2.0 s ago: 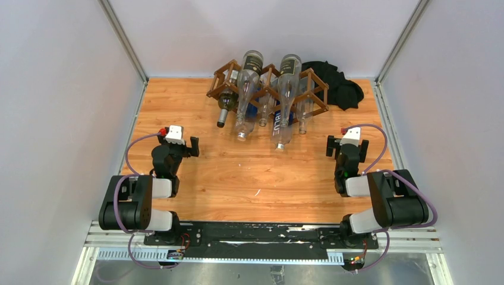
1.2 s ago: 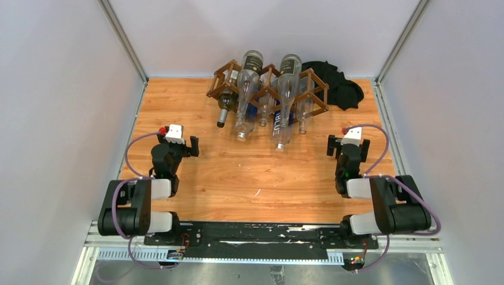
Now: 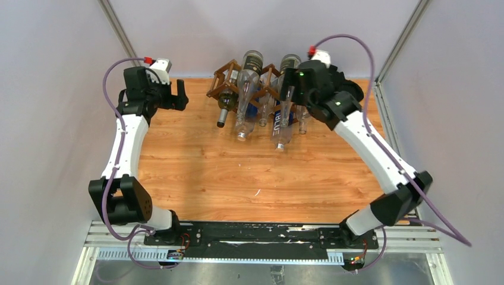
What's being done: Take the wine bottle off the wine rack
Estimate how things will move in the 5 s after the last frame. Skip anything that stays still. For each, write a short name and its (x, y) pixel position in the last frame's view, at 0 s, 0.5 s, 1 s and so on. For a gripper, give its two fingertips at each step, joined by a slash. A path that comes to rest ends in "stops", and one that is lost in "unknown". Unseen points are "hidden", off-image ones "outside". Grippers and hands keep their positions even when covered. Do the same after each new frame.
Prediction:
clear glass bottle: (248, 85) (248, 85) (248, 85) (248, 84) (249, 83) (249, 86) (250, 87) (250, 85) (232, 95) (205, 119) (187, 136)
robot's left gripper: (166, 95)/(188, 99) (167, 103)/(188, 107) (169, 105)/(190, 111) (176, 110)/(195, 117) (181, 111)/(200, 120) (183, 113)/(201, 123) (190, 112)/(207, 125) (198, 106)/(211, 124) (193, 99)/(202, 127) (201, 122)/(202, 147) (204, 132)/(203, 155)
robot's right gripper: (283, 90)/(309, 94) (235, 101)/(259, 100) (233, 105)/(253, 104) (237, 107)/(253, 107) (240, 104)/(249, 106) (241, 107)/(251, 109) (243, 110)/(252, 113) (244, 108)/(253, 111) (230, 120)/(238, 122) (212, 147)/(220, 147) (202, 163)/(210, 161)

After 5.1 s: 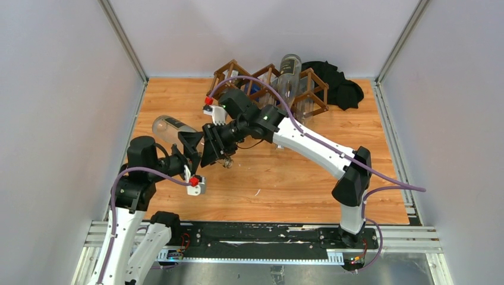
clear glass bottle: (184, 138) (183, 140) (194, 151) (184, 143) (179, 122) (185, 105) (188, 100) (196, 89) stops
robot's left gripper: (204, 134)/(203, 155) (204, 137)/(204, 154) (208, 147)/(208, 164) (197, 130)/(204, 148) (182, 99)/(199, 111) (179, 88)/(196, 94) (182, 84)/(198, 87) (188, 74)/(203, 77) (196, 74)/(210, 79) (192, 72)/(210, 78) (183, 53)/(204, 63)
robot's right gripper: (201, 166)/(208, 164) (202, 169)/(209, 166) (204, 159)/(214, 154) (226, 128)/(239, 124) (248, 113)/(265, 111) (264, 100)/(282, 101) (273, 96)/(291, 99) (273, 97)/(291, 101) (276, 99)/(294, 103) (280, 102)/(300, 107) (282, 108)/(304, 112)

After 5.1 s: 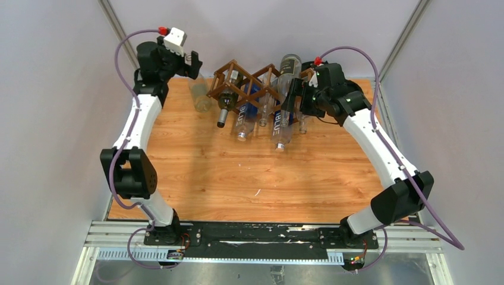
clear glass bottle with dark label: (287, 90) (287, 90) (287, 90) (287, 90) (288, 92) (281, 89) (235, 107) (205, 125) (197, 133) (196, 136) (194, 129)
robot's left gripper: (179, 52)/(201, 61) (174, 52)/(193, 61) (179, 68)/(197, 77) (187, 85)/(203, 98) (201, 96)/(211, 120) (207, 99)/(211, 126) (211, 111)/(213, 133) (214, 123)/(214, 141) (214, 126)/(213, 141) (212, 131)/(213, 149) (202, 113)/(212, 134)
robot's right gripper: (282, 107)/(303, 112) (275, 112)/(294, 116) (272, 111)/(289, 116) (275, 111)/(284, 114) (278, 117)/(287, 120) (272, 117)/(280, 119) (233, 140)/(242, 139) (216, 161)/(225, 158) (208, 166)/(216, 162) (209, 152)/(225, 143) (226, 129)/(245, 123)

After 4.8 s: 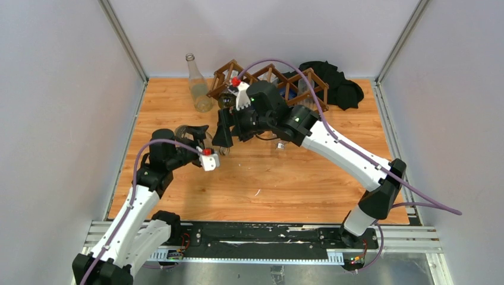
clear glass bottle with dark label: (197, 138) (191, 119) (172, 104) (170, 94) stops
robot's left gripper: (208, 127)/(213, 147) (198, 103)/(212, 121) (170, 91)/(189, 99) (164, 81)/(182, 84) (163, 77)/(181, 79) (166, 82)/(183, 83) (166, 83)/(183, 85) (157, 65)/(179, 70) (162, 75)/(179, 79) (166, 74)/(174, 75) (166, 70)/(174, 72)
robot's right gripper: (213, 142)/(231, 134) (237, 121)/(256, 117) (249, 112)/(269, 110) (258, 106)/(279, 106) (263, 104)/(284, 106) (269, 101)/(290, 103) (276, 97)/(297, 99) (298, 81)/(320, 84) (301, 90)/(318, 92) (305, 90)/(315, 91) (310, 90)/(313, 91)

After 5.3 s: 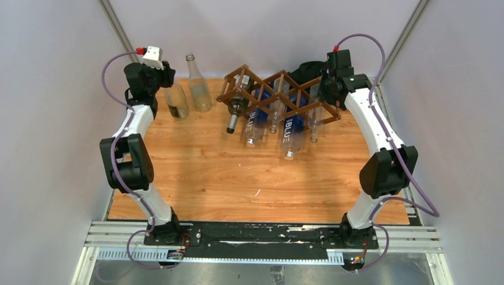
dark green wine bottle: (239, 101) (249, 103) (250, 104) (250, 104) (250, 104) (250, 104) (250, 104) (250, 105) (250, 111) (251, 125) (253, 131)
wooden wine rack: (279, 96) (289, 99) stops
blue-labelled bottle: (257, 118) (267, 122) stops
blue-labelled bottle: (294, 128) (304, 131) stops
slim clear bottle: (278, 105) (288, 108) stops
slim clear bottle: (316, 113) (326, 116) (328, 117) (328, 117) (328, 117) (328, 117) (328, 116) (328, 114) stops
robot's left gripper: (167, 68)/(174, 69) (169, 65)/(176, 67) (159, 63)/(179, 67) (150, 67)/(174, 73) (160, 87)/(182, 96) (164, 92)/(185, 102) (167, 95)/(187, 105) (181, 98)/(199, 111) (192, 107)/(208, 123) (202, 116)/(215, 134) (203, 116)/(216, 135)
robot's right gripper: (320, 96)/(323, 97) (332, 100)/(338, 102) (331, 88)/(354, 95) (290, 90)/(314, 95) (240, 118)/(263, 118) (238, 126)/(257, 126) (239, 126)/(250, 126) (242, 126)/(250, 127) (244, 131)/(252, 132) (247, 145)/(255, 146) (253, 151)/(261, 152)

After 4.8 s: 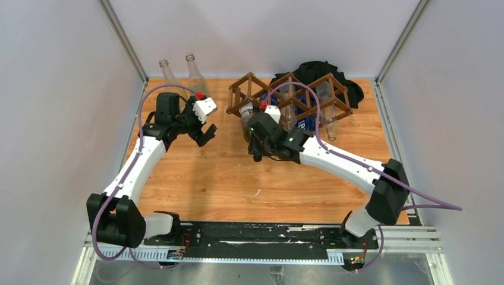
dark green wine bottle: (251, 129) (255, 133) (259, 137) (236, 145) (214, 153) (207, 155) (201, 154) (210, 154) (213, 160) (220, 161) (219, 165)
robot's left gripper: (203, 116)/(215, 135) (203, 117)/(216, 136) (203, 119)/(214, 139) (211, 132)/(215, 158) (217, 143)/(218, 169) (217, 149)/(217, 170) (214, 142)/(221, 162) (216, 141)/(228, 158) (220, 146)/(231, 161) stops
robot's right gripper: (249, 148)/(257, 149) (256, 154)/(264, 155) (263, 158)/(271, 158) (245, 165)/(253, 163) (225, 171)/(232, 167) (223, 176)/(230, 172) (229, 152)/(249, 142) (229, 138)/(248, 131) (218, 131)/(226, 128) (219, 135)/(226, 132) (219, 140)/(225, 136)

